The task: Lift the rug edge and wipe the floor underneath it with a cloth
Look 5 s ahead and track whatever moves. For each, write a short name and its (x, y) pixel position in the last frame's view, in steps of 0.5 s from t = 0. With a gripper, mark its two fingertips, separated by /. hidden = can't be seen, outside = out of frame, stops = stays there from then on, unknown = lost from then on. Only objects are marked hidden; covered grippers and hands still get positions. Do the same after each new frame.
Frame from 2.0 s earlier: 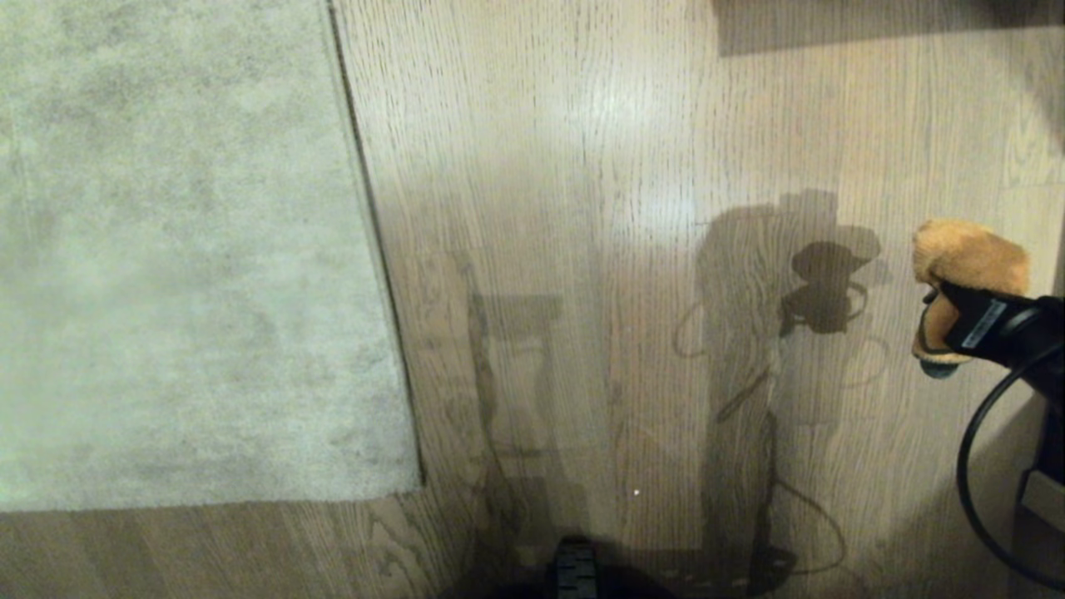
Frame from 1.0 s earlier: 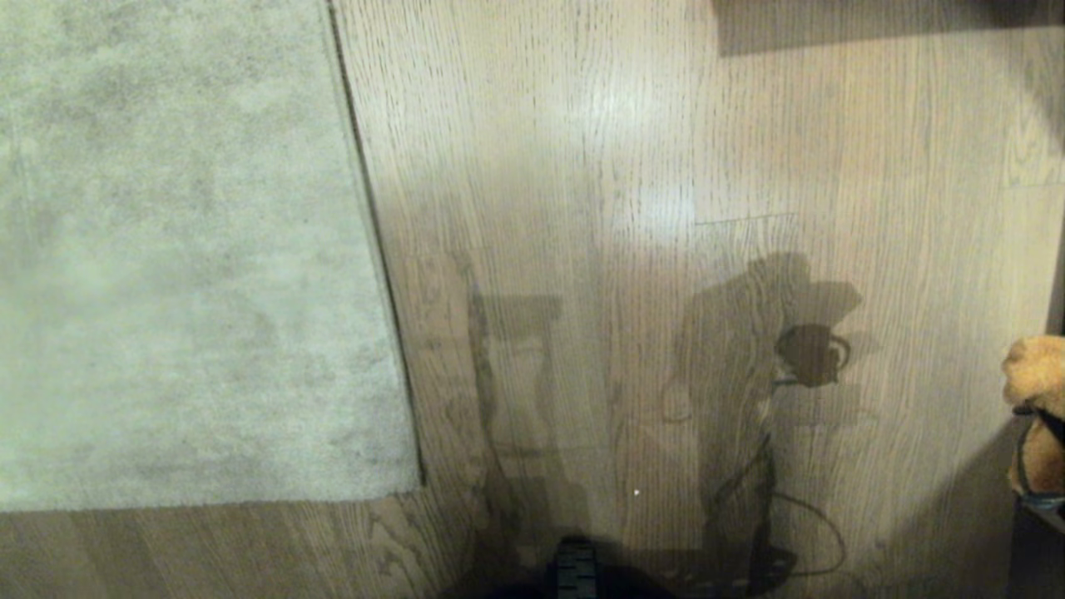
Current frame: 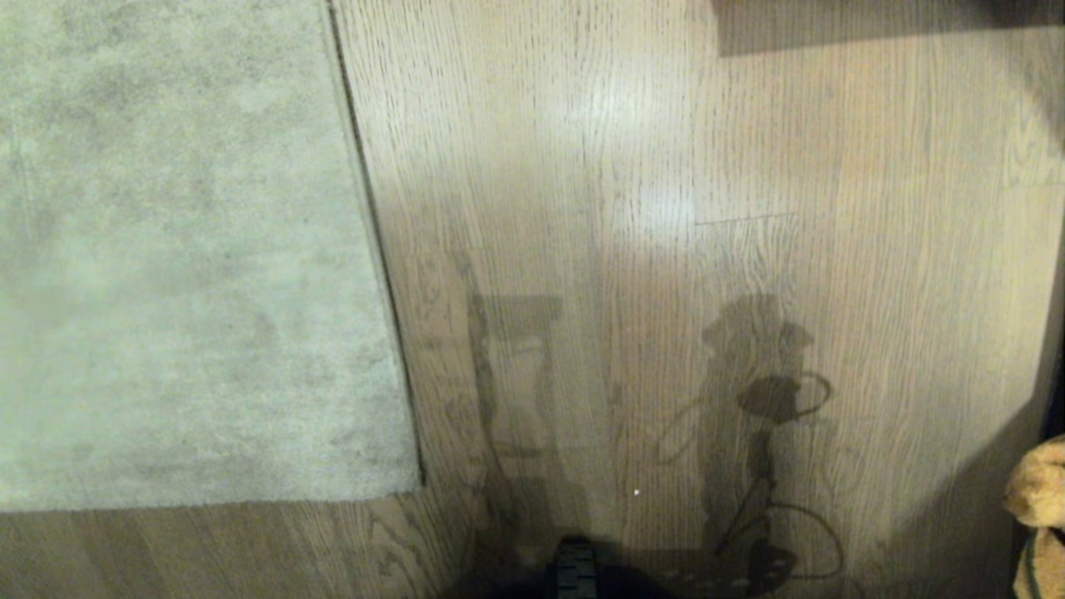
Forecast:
orange cloth: (1040, 513) (1038, 534) (1045, 556) (1048, 567) hidden hidden hidden hidden hidden hidden hidden
robot's right gripper: (1063, 502)/outside outside outside outside outside outside stops

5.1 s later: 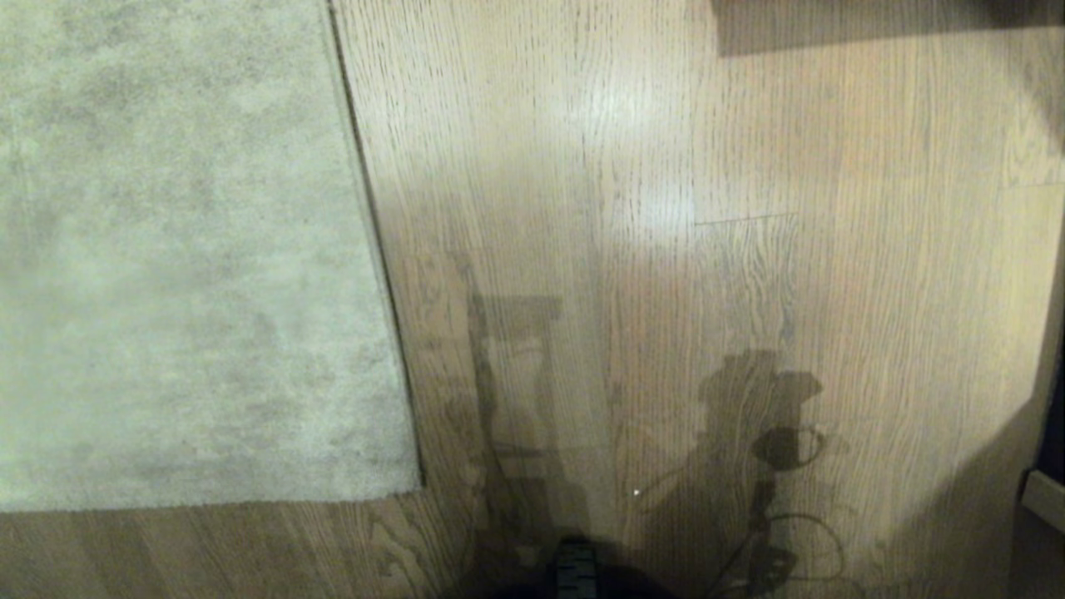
robot's left gripper: outside (310, 536)/(311, 537) (440, 454)/(442, 455) (419, 451)/(458, 461) (351, 437)/(418, 454) (341, 423)/(413, 443) (362, 398)/(431, 417) (349, 390)/(415, 412) (324, 377)/(391, 400) (303, 357)/(376, 379) (301, 361)/(377, 387)

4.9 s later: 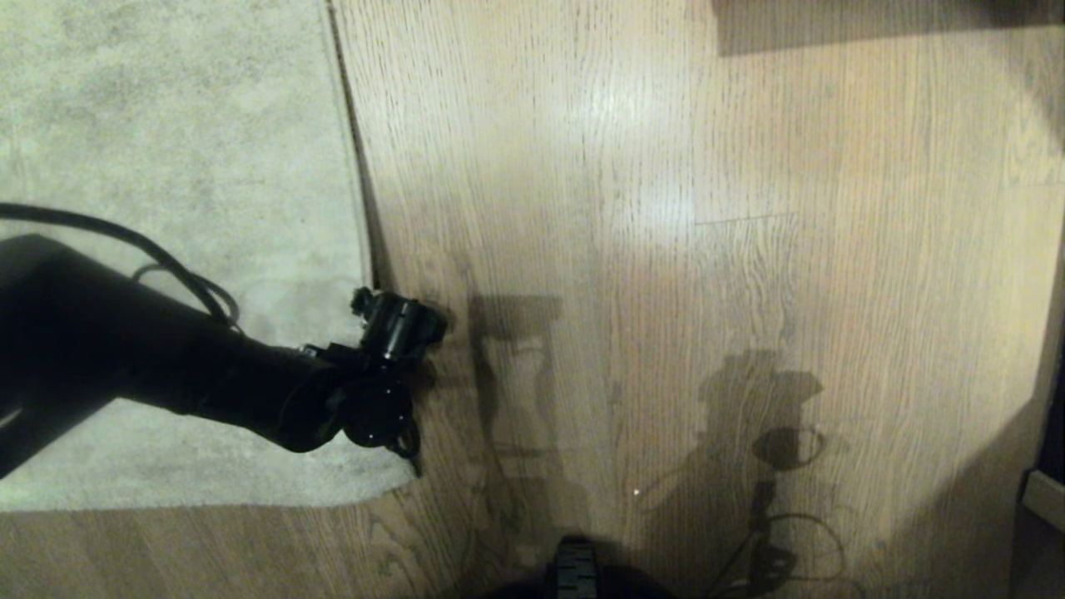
robot's left gripper: (301, 357)/(377, 383) (287, 386)/(362, 418) (278, 395)/(351, 429) (298, 394)/(368, 421) (295, 423)/(366, 447) (284, 446)/(356, 468) (304, 458)/(338, 468) (319, 462)/(325, 464) (308, 453)/(314, 455) (285, 437)/(292, 439) (273, 411)/(280, 413)

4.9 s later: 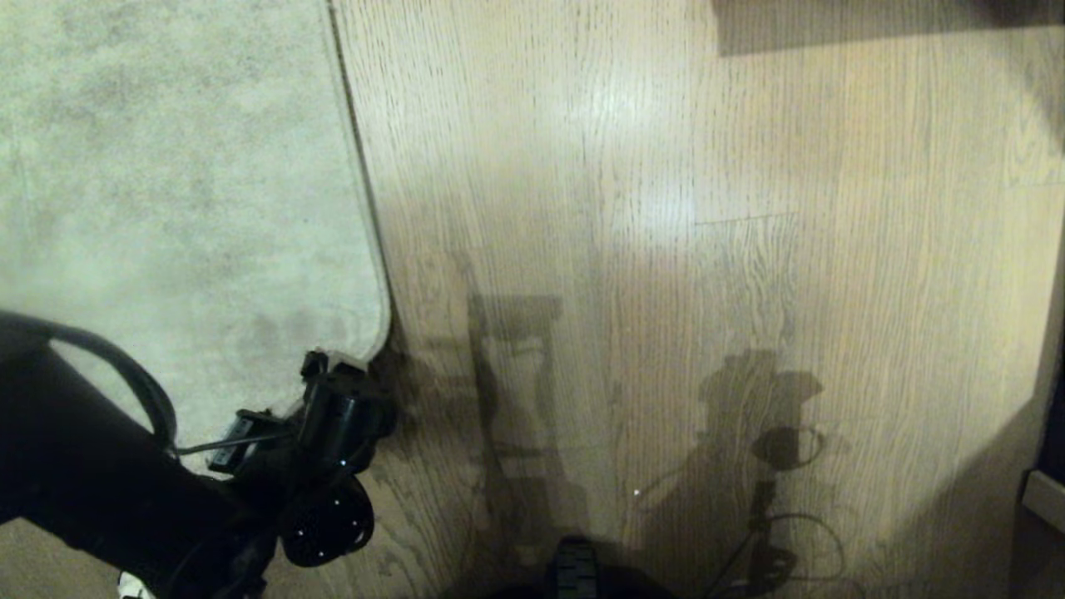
light grey rug: (178, 248) (176, 243) (171, 238) (168, 233) (165, 228) (162, 225) (161, 225) (161, 225) (175, 233) (193, 247) (205, 254)
robot's left gripper: (276, 415)/(283, 417) (246, 391)/(255, 393) (199, 394)/(209, 394) (146, 405)/(158, 405) (132, 405)/(144, 405) (106, 421)/(119, 421) (101, 425)/(114, 424) (101, 430)/(114, 430) stops

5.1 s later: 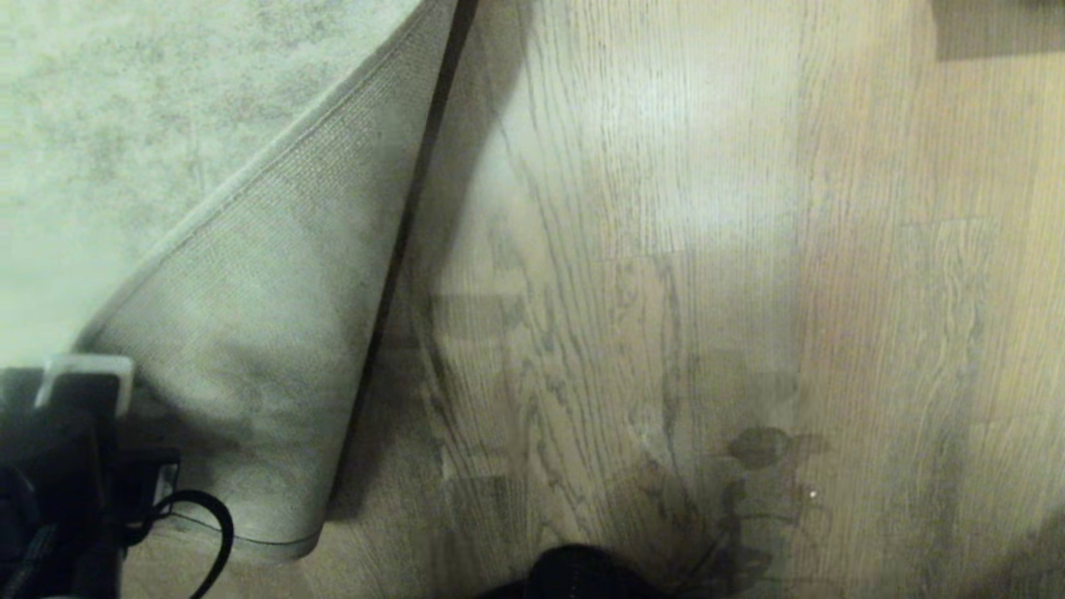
light grey rug: (206, 255) (214, 259) (225, 252) (236, 243) stops
robot's left gripper: (101, 436)/(114, 435) (114, 432)/(126, 432) (169, 386)/(180, 387) (202, 332)/(212, 334) (196, 316)/(206, 317) (201, 314)/(211, 316) (214, 302)/(224, 304) (210, 303)/(220, 305) (206, 308)/(217, 310) stops
robot's right gripper: outside outside outside outside outside outside outside outside outside outside (1053, 495)/(1062, 480)

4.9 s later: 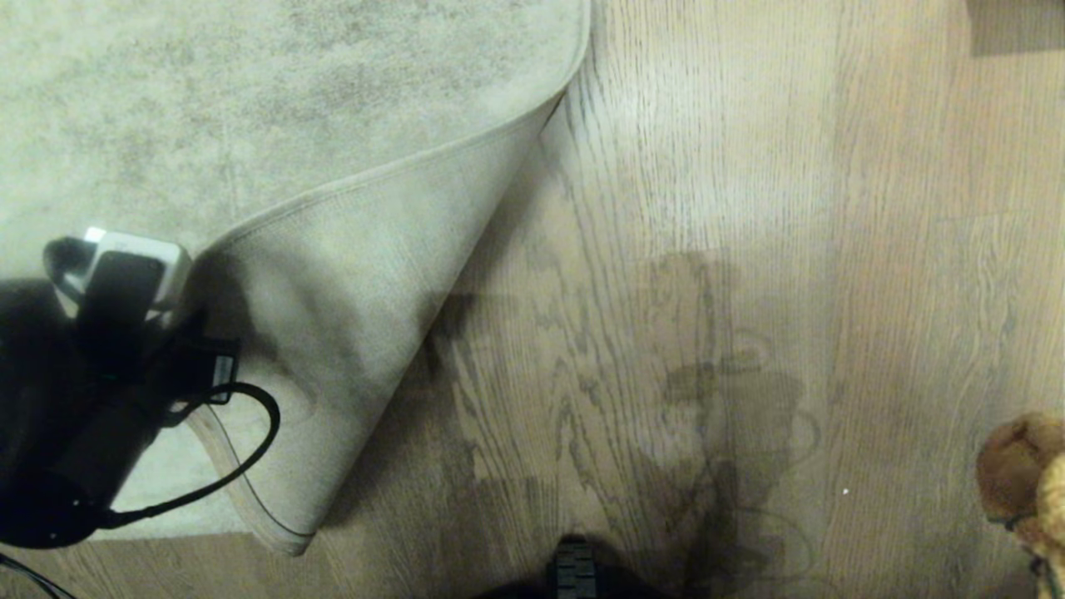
orange cloth: (1028, 491) (946, 469) (780, 436) (607, 386) (498, 373) (449, 371) (468, 353) (492, 331) (504, 281) (559, 198) (565, 244)
robot's left gripper: (201, 313)/(212, 314) (207, 314)/(217, 315) (212, 316)/(222, 318) (218, 320)/(228, 322) (221, 322)/(231, 324) stops
robot's right gripper: outside (919, 453)/(924, 437) (752, 428)/(757, 413) (597, 382)/(605, 370) (496, 369)/(505, 358) (446, 370)/(456, 361) (466, 362)/(475, 355) (496, 323)/(506, 317) (531, 265)/(540, 260) (595, 190)/(605, 187) (586, 227)/(596, 224)

